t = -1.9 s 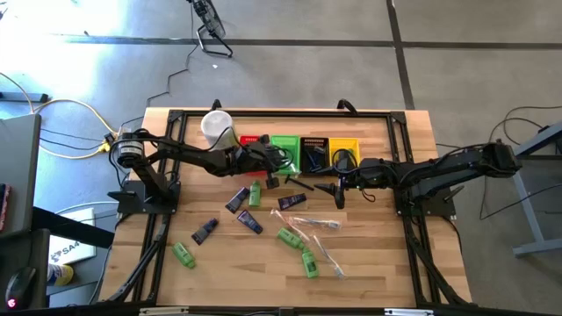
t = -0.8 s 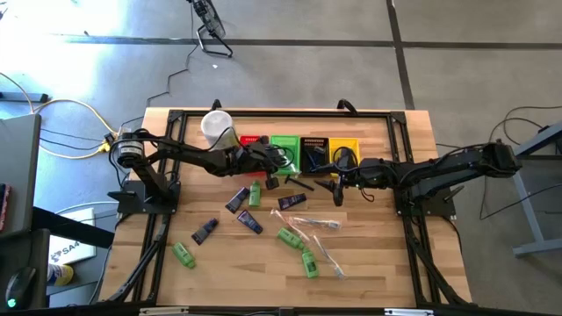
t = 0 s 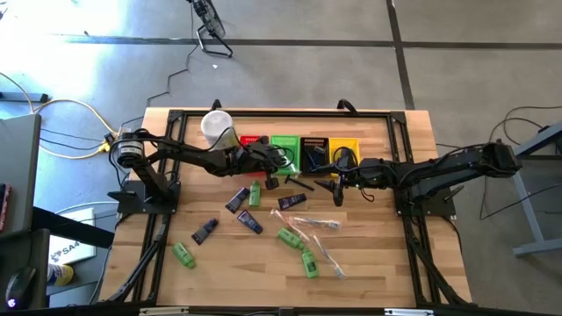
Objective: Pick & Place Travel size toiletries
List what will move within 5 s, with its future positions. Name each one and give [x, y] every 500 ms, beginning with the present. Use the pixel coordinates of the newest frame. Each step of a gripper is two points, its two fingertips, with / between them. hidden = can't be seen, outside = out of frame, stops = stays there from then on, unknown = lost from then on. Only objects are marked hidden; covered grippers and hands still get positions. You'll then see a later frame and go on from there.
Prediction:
robot's left gripper: [286, 161]/[286, 162] [286, 161]/[286, 163] [291, 171]/[292, 173] [292, 189]/[291, 190] [291, 188]/[291, 190] [291, 188]/[291, 190] [292, 190]/[292, 192] [293, 189]/[293, 190] [292, 190]/[292, 192] [262, 191]/[262, 192] [263, 192]/[263, 193]
robot's right gripper: [314, 180]/[317, 170] [314, 180]/[317, 170] [314, 180]/[317, 170] [314, 183]/[316, 173] [321, 188]/[321, 186] [333, 190]/[333, 190] [338, 194]/[338, 194] [343, 201]/[343, 201] stops

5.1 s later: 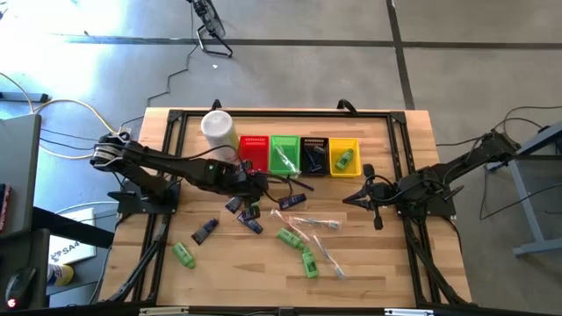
robot's left gripper: [263, 192]/[263, 193] [262, 186]/[264, 196] [262, 183]/[264, 200] [259, 184]/[263, 202] [213, 194]/[224, 208] [200, 206]/[210, 220] [210, 218]/[219, 232] [211, 215]/[221, 228] stops

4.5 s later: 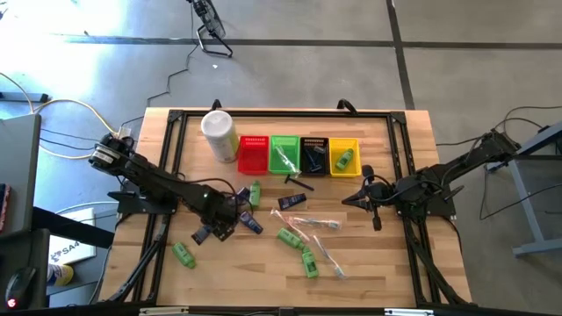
dark gray tube with black cap: [205, 231] [205, 231] [205, 231] [205, 231] [205, 231] [205, 231] [205, 231] [206, 231] [216, 227] [233, 212] hidden
robot's left gripper: [210, 216]/[220, 229] [211, 215]/[222, 227] [211, 216]/[221, 229] [211, 216]/[221, 228] [212, 218]/[220, 227] [213, 219]/[219, 226] [214, 220]/[218, 225] [215, 220]/[219, 226] [226, 218]/[229, 225] [245, 199]/[249, 207] [265, 173]/[269, 180]

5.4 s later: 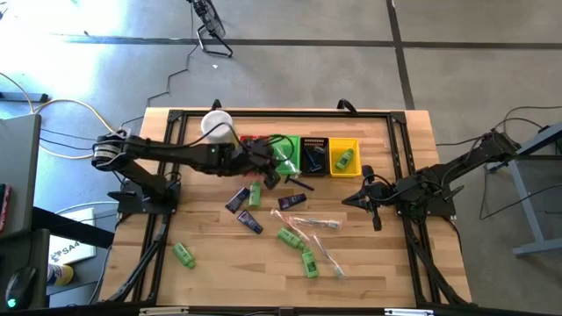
robot's left gripper: [275, 154]/[280, 160] [267, 138]/[273, 144] [260, 142]/[267, 146] [262, 145]/[268, 150] [263, 146]/[269, 151] [261, 145]/[271, 152] [271, 143]/[279, 151] [281, 158]/[283, 161] [283, 165]/[285, 167] [274, 177]/[275, 179] [253, 199]/[254, 201]

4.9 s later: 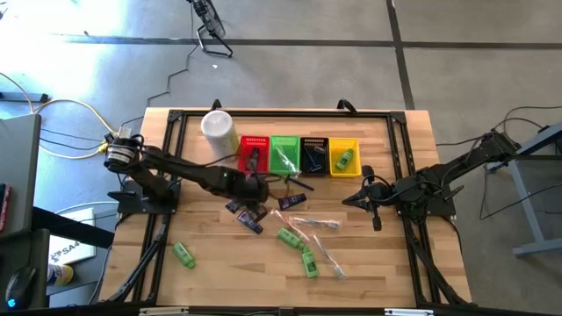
robot's left gripper: [257, 198]/[258, 200] [246, 197]/[247, 199] [244, 206]/[245, 208] [245, 206]/[246, 208] [245, 206]/[246, 208] [244, 204]/[247, 210] [242, 199]/[249, 216] [240, 194]/[255, 203] [244, 196]/[260, 203] [247, 196]/[263, 202] [248, 199]/[264, 204]

